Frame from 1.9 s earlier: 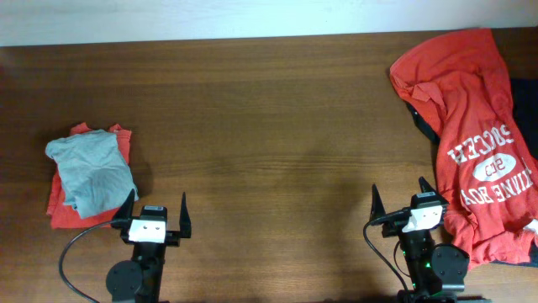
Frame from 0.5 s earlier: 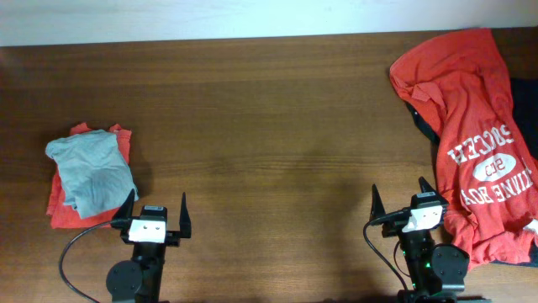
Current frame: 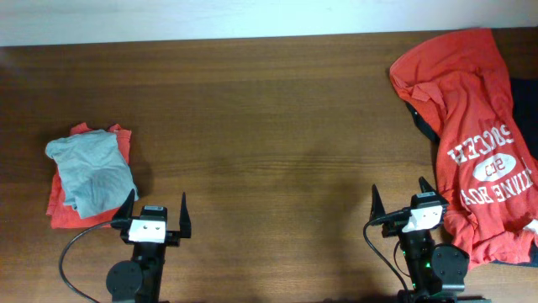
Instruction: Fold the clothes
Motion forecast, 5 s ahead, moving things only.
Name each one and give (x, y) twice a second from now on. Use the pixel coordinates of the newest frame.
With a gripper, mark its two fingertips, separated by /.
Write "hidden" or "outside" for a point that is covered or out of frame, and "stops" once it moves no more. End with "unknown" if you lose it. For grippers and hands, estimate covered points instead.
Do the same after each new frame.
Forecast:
red soccer T-shirt: (476, 141) (476, 141) (476, 141) (476, 141) (476, 141) (476, 141) (474, 139) (471, 136) (454, 132) (415, 126) (403, 130)
dark navy garment: (481, 164) (481, 164) (481, 164) (481, 164) (481, 164) (481, 164) (481, 164) (481, 164) (478, 164) (471, 164) (467, 167)
robot's left gripper: (135, 190)/(182, 193) (135, 191)/(182, 194) (120, 178)/(171, 181) (125, 151)/(175, 158) stops
robot's right gripper: (375, 186)/(419, 179) (379, 186)/(423, 182) (387, 184)/(432, 185) (434, 182)/(480, 203) (467, 210)/(499, 243) (447, 199)/(476, 223) (456, 204)/(473, 217) (463, 210)/(463, 211) (380, 137)/(380, 137) (250, 100)/(250, 100) (229, 98)/(252, 87)

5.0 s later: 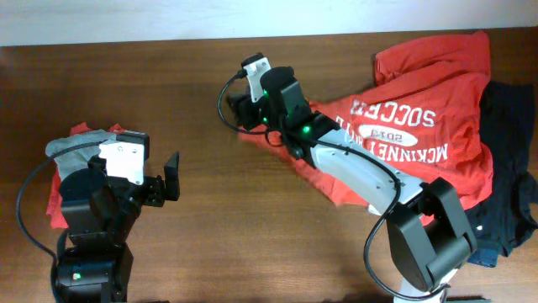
red soccer T-shirt: (403, 130) (393, 139) (393, 139) (393, 139) (393, 139) (393, 139) (362, 122) (304, 126) (285, 128) stops
dark navy garment: (467, 167) (461, 167) (461, 167) (461, 167) (461, 167) (461, 167) (452, 164) (448, 159) (447, 158) (457, 158) (483, 171)
robot's left gripper: (125, 148)/(175, 154) (173, 133)/(215, 144) (267, 140)/(296, 145) (283, 176)/(310, 167) (282, 163)/(297, 158) (293, 164)/(294, 163) (239, 109)/(239, 109) (181, 129)/(207, 119) (255, 175)/(274, 168) (269, 190)/(289, 179) (250, 181)/(267, 168)
robot's right gripper: (229, 98)/(252, 87) (384, 111)/(425, 121) (419, 129)/(457, 146) (420, 130)/(459, 147) (420, 130)/(459, 147) (420, 131)/(458, 148) (420, 131)/(459, 148) (421, 135)/(455, 149) (419, 156)/(419, 156) (411, 166)/(412, 167) (477, 175)/(480, 178)

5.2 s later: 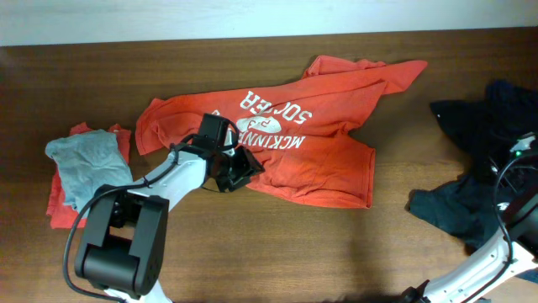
red soccer T-shirt: (284, 131) (284, 131) (284, 131) (263, 126) (250, 123) (250, 123) (250, 123) (250, 123) (250, 124) (249, 125) (245, 125)
robot's left gripper: (251, 178)/(262, 169) (220, 170)/(229, 163) (252, 172)/(256, 170) (167, 122)/(167, 122) (143, 150)/(174, 126) (146, 176)/(180, 156) (156, 164)/(181, 150) (153, 160)/(176, 147) (169, 157)/(169, 157) (158, 150)/(158, 150) (160, 159)/(160, 159)
robot's right gripper: (471, 169)/(475, 175) (424, 128)/(435, 134) (417, 125)/(429, 131) (417, 126)/(429, 131) (416, 127)/(429, 132) (416, 127)/(429, 133) (416, 127)/(429, 133) (416, 127)/(429, 133) (416, 127)/(429, 133) (395, 136)/(413, 142) (379, 146)/(397, 150)

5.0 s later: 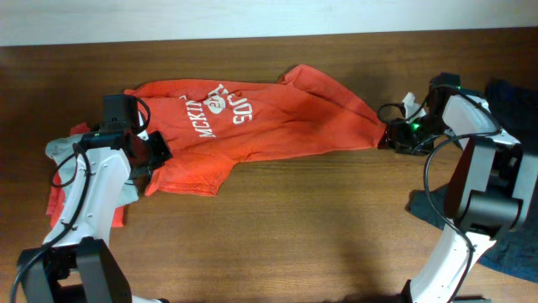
red soccer T-shirt: (245, 125) (245, 126) (244, 127) (248, 130) (262, 141) (275, 151) (272, 84) (269, 30) (274, 91) (282, 115) (284, 122)
robot's left gripper: (160, 159)/(160, 159) (160, 159)/(160, 159) (160, 159)/(160, 159) (149, 135)/(149, 135) (98, 106)/(98, 106) (95, 92)/(95, 92) (147, 36)/(147, 36) outside (152, 116)/(152, 116) (197, 181)/(197, 181) (195, 212)/(195, 212)
robot's right gripper: (379, 146)/(397, 151) (372, 141)/(385, 143) (378, 144)/(378, 144) (404, 110)/(404, 110) (459, 79)/(460, 79) (489, 63)/(489, 63) (426, 57)/(426, 57) (473, 20)/(473, 20) (435, 119)/(435, 120) (425, 152)/(426, 152) (433, 177)/(433, 177)

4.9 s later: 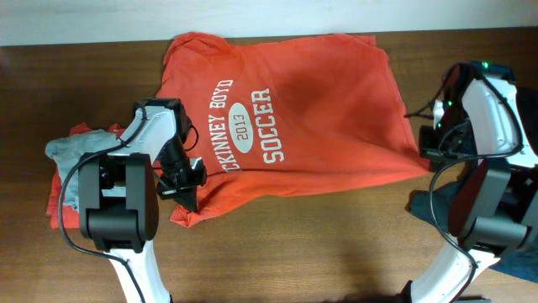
red soccer T-shirt: (282, 121) (293, 125) (290, 114) (288, 110) (285, 105) (282, 101) (282, 101) (282, 104) (278, 123) (277, 127) (279, 127)
robot's left gripper: (197, 213)/(197, 213) (185, 197)/(185, 197) (184, 151)/(184, 151) (177, 122)/(177, 122) (176, 115)/(176, 115) (163, 116)/(187, 110) (170, 137)/(194, 131) (178, 151)/(200, 146) (177, 185)/(194, 181) stops
robot's right gripper: (432, 172)/(432, 172) (433, 191)/(433, 191) (425, 167)/(426, 167) (410, 114)/(411, 114) (408, 92)/(409, 92) (396, 97)/(413, 101) (395, 109)/(407, 112) (391, 128)/(403, 131) (398, 168)/(411, 171) (395, 159)/(409, 162) (401, 117)/(418, 121)

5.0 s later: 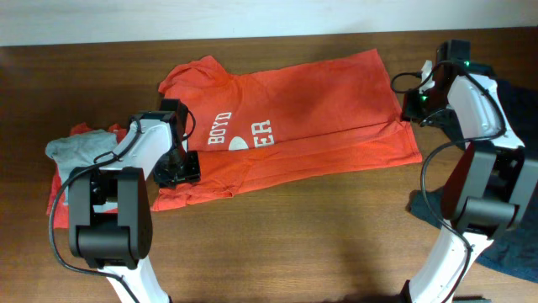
red soccer T-shirt: (279, 127) (279, 127) (278, 133) (277, 137) (276, 140) stops
robot's left gripper: (175, 188)/(194, 184) (175, 188)/(194, 184) (174, 189)/(193, 185) (166, 193)/(185, 191) (162, 193)/(182, 191) (150, 167)/(190, 164) (145, 85)/(183, 83) (175, 88)/(201, 87) (189, 87)/(191, 86) (192, 104)/(192, 104) (192, 106)/(192, 106)
robot's right gripper: (401, 117)/(418, 121) (392, 138)/(409, 141) (402, 165)/(408, 166) (412, 175)/(412, 175) (410, 178)/(417, 180) (417, 141)/(437, 146) (404, 113)/(432, 119) (403, 112)/(432, 119) (404, 113)/(430, 119) (407, 81)/(434, 85) (375, 84)/(400, 86)

